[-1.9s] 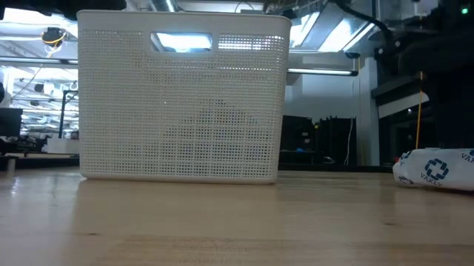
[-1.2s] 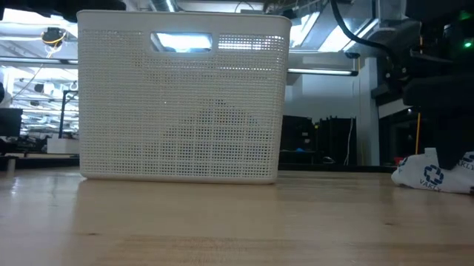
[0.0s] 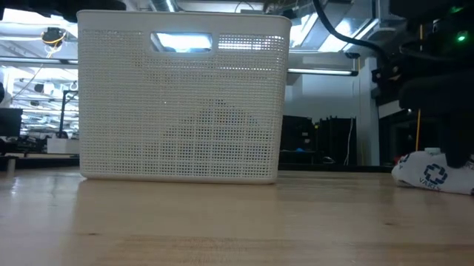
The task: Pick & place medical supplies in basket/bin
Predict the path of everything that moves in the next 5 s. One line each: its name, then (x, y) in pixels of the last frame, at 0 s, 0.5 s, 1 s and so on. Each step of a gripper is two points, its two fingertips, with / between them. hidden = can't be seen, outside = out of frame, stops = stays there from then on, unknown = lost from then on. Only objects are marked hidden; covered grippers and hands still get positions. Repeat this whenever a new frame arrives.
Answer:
white printed medical supply packet: (446, 172) (428, 156) (421, 125) (415, 94) (382, 61) (328, 32) (273, 12) (243, 23) (229, 52) hidden hidden
right gripper: (455, 168)/(452, 165) (433, 146)/(433, 143) (414, 107)/(419, 104) (396, 68)/(405, 64) (364, 31)/(373, 29) outside outside outside (231, 38)/(238, 38) (221, 80)/(227, 80) (214, 106)/(222, 106)

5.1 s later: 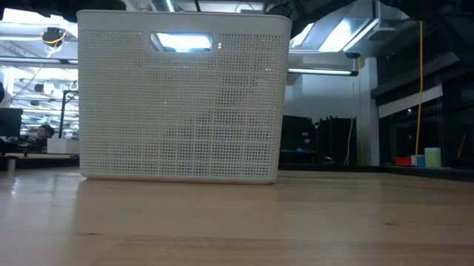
right gripper: (213, 111)/(221, 111) (210, 110)/(224, 109) (224, 93)/(236, 92) (242, 72)/(251, 72) (260, 50)/(266, 52) (284, 51)/(288, 53) (305, 55)/(309, 55) (312, 43)/(315, 44) (315, 38)/(318, 40) (340, 43)/(343, 45) (359, 51)/(362, 53)
left gripper: (126, 6)/(123, 8) (126, 6)/(123, 8) (125, 10)/(122, 12) (123, 16)/(120, 18) (122, 21)/(119, 23) (119, 36)/(116, 38) (118, 51)/(115, 53) (124, 55)/(121, 57) stops

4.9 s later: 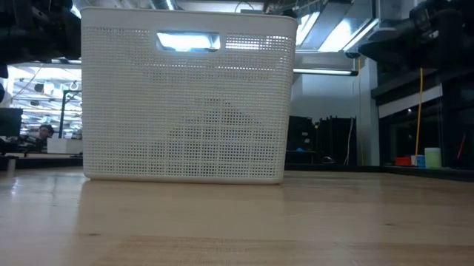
right gripper: (358, 49)/(361, 50) (359, 61)/(362, 63) (359, 62)/(362, 64) (364, 63)/(367, 65) (370, 65)/(373, 66) (377, 66)/(380, 67) (391, 65)/(394, 66) stops

